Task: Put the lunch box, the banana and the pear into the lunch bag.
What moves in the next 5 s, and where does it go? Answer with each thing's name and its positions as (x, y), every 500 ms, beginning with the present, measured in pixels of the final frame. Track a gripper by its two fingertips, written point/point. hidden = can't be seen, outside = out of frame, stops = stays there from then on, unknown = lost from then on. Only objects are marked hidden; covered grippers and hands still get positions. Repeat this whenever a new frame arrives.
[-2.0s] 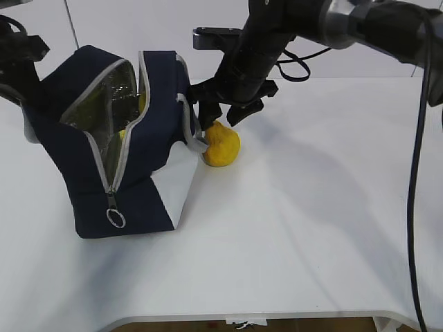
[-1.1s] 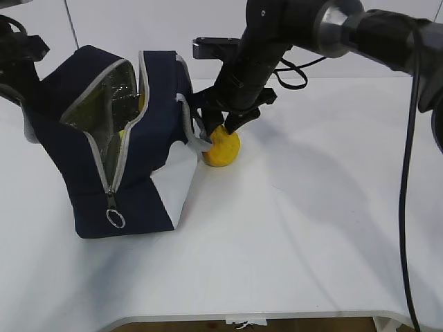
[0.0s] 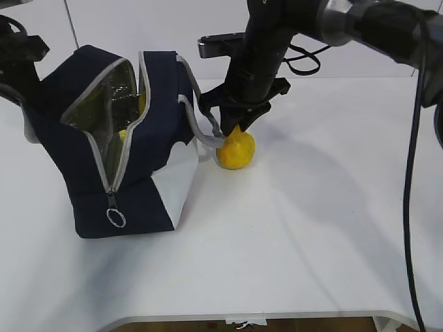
yellow pear: (235, 147) (239, 140) (244, 104) (248, 68) (224, 61) (185, 72) (145, 83) (129, 145) (128, 138) (128, 134) (138, 131)
navy lunch bag: (118, 140) (118, 140) (120, 140) (122, 140) (124, 138) (126, 135) (129, 132) (129, 131) (128, 132) (129, 132) (141, 127)
yellow banana: (136, 123) (136, 123) (136, 124) (137, 124) (139, 126) (141, 127) (143, 129) (147, 124) (145, 124) (146, 124) (158, 116)
robot's left gripper: (43, 107)/(43, 107) (43, 107)/(43, 107) (43, 107)/(44, 107) (49, 105)/(49, 105) (63, 100)/(64, 100) (77, 92)/(78, 92) (75, 87)/(76, 86) (74, 85)/(75, 85) (72, 86)/(73, 86) (72, 86)/(73, 86) (101, 80)/(101, 80)
robot's right gripper: (226, 131)/(239, 128) (229, 125)/(242, 122) (233, 109)/(247, 105) (240, 54)/(255, 51) (218, 18)/(235, 19) (155, 26)/(172, 33) (131, 48)/(146, 56) (124, 37)/(157, 52) (174, 52)/(207, 56) (176, 87)/(206, 90) (193, 82)/(193, 82)

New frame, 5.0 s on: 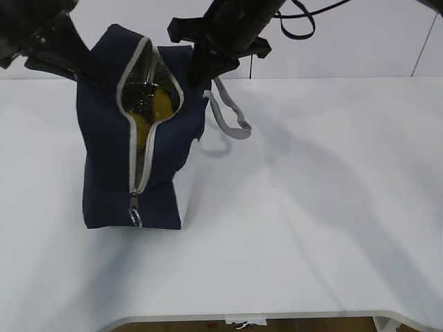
navy lunch bag: (141, 127) (206, 111) (225, 127) (238, 136) (241, 136) stops
robot's left gripper: (101, 80)/(101, 80) (162, 53)/(162, 52) (192, 77)/(193, 77) (192, 96)/(206, 84) (180, 76)/(205, 58) (124, 64)/(150, 57) (72, 53)/(101, 50) outside/(30, 123) outside/(6, 146) outside/(9, 146) outside/(14, 146)
robot's right gripper: (193, 82)/(193, 82) (236, 51)/(236, 51) (249, 55)/(249, 55) (229, 79)/(255, 76) (238, 36)/(270, 34) outside (310, 33)/(347, 28) (335, 85)/(372, 76) (310, 117)/(345, 107) (300, 186)/(331, 168) (271, 228)/(299, 210)

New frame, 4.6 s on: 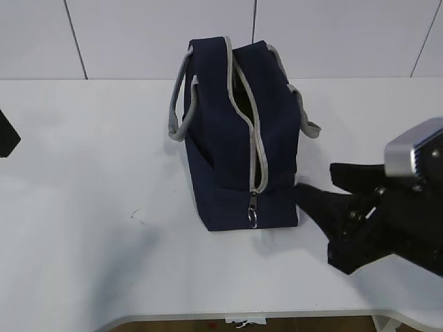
navy lunch bag: (242, 136) (242, 136) (242, 136) (242, 136) (242, 136) (242, 136) (242, 136) (241, 135) (241, 133) (243, 128) (243, 125)
robot's left gripper: outside/(9, 146) outside/(15, 146) outside/(16, 146) outside/(16, 146) outside/(16, 146) outside/(16, 146) outside/(16, 145) outside/(15, 145) outside/(20, 145) outside/(22, 144) (4, 143)/(26, 144)
robot's right gripper: (296, 195)/(327, 176) (265, 228)/(293, 211) (244, 242)/(269, 226) (233, 237)/(256, 223) (238, 230)/(253, 222) (242, 223)/(254, 218) (245, 221)/(252, 219) (257, 227)/(257, 227) (259, 201)/(259, 201) (267, 176)/(267, 176) (259, 146)/(259, 146)

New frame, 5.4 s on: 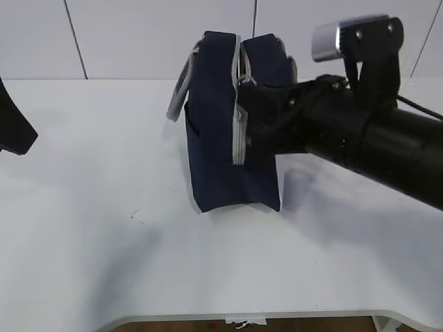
navy lunch bag: (237, 120) (234, 116) (232, 111) (228, 104) (226, 104) (226, 106) (226, 107) (222, 116) (217, 122) (210, 126) (205, 131)
robot's left gripper: (4, 143)/(27, 144) (6, 141)/(28, 142) (37, 107)/(57, 109) (68, 120)/(87, 122) (127, 122)/(148, 122) (169, 140)/(193, 144) (185, 124)/(206, 127) (188, 144)/(189, 144) (175, 151)/(176, 152) (160, 157)/(161, 158) (146, 153)/(147, 154)
robot's right gripper: (242, 96)/(242, 96) (237, 50)/(238, 50) (242, 40)/(242, 40) (227, 21)/(227, 21) (218, 20)/(218, 20) (219, 26)/(219, 26) (219, 28)/(219, 28) (220, 30)/(220, 30) (221, 27)/(221, 27) (232, 22)/(232, 22) (267, 19)/(267, 19)

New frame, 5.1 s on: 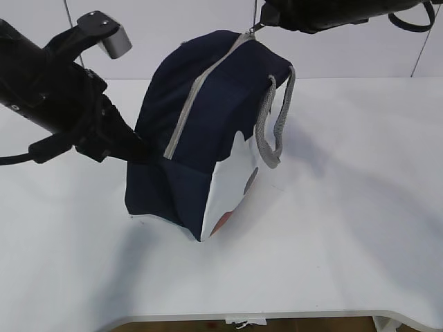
navy lunch bag: (204, 131) (193, 135) (188, 137) (187, 144) (184, 149) (173, 173) (171, 176) (171, 176) (164, 176) (153, 168) (151, 143)
robot's left gripper: (145, 153)/(146, 154) (131, 146)/(132, 147) (124, 143)/(125, 144) (122, 152)/(123, 153) (123, 156)/(125, 159) (98, 116)/(115, 125) (129, 55)/(148, 58) (166, 81)/(185, 82) (173, 90)/(174, 90) (164, 75)/(164, 75) (163, 48)/(163, 48)
robot's right gripper: (268, 19)/(268, 19) (264, 29)/(264, 29) (257, 52)/(257, 52) (265, 62)/(265, 62) (241, 57)/(241, 57) (232, 64)/(232, 64) (230, 64)/(230, 64) (229, 63)/(229, 63) (229, 63)/(229, 63) (228, 50)/(228, 50) (246, 40)/(246, 40)

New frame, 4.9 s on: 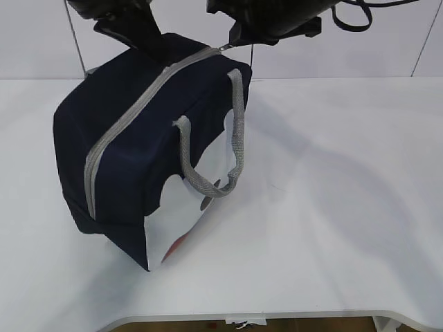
navy lunch bag: (150, 148) (154, 127) (152, 128) (161, 142) (166, 157) (162, 166) (157, 165) stops
robot's left gripper: (161, 54)/(161, 54) (169, 36)/(169, 36) (171, 35)/(171, 35) (173, 42)/(173, 42) (190, 74)/(190, 74) (182, 92)/(183, 92) (149, 87)/(168, 92) (99, 11)/(124, 16) outside outside outside
robot's right gripper: (238, 41)/(238, 41) (260, 55)/(260, 55) (257, 73)/(257, 73) (259, 79)/(259, 79) (254, 82)/(267, 84) (273, 78)/(300, 77) (292, 66)/(321, 62) (302, 40)/(335, 38) (401, 63)/(440, 59) outside outside

